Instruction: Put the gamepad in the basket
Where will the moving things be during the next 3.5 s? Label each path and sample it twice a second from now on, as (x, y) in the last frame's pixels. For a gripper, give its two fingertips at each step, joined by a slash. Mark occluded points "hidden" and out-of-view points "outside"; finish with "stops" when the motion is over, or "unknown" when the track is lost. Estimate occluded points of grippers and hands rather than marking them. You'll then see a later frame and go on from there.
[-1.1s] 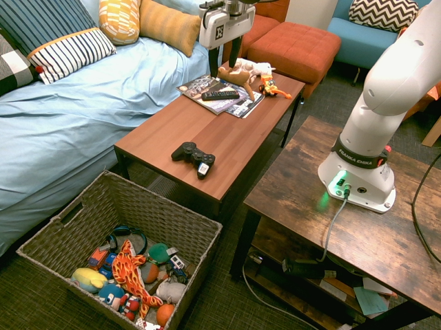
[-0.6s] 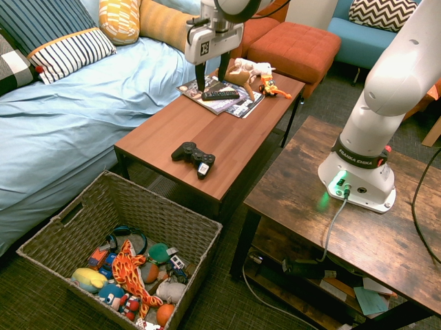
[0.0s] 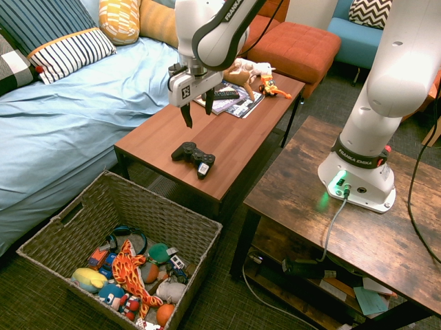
black gamepad: (194, 158) (194, 158) (194, 158) (194, 158) (192, 160) (182, 158) (153, 178) (134, 200)
robot gripper: (190, 128)/(208, 115) (189, 143)/(207, 130) (188, 159)/(206, 145) (188, 168)/(205, 154) (189, 167)/(201, 156) (180, 165)/(190, 155) (150, 187)/(161, 175) (130, 210)/(142, 197)

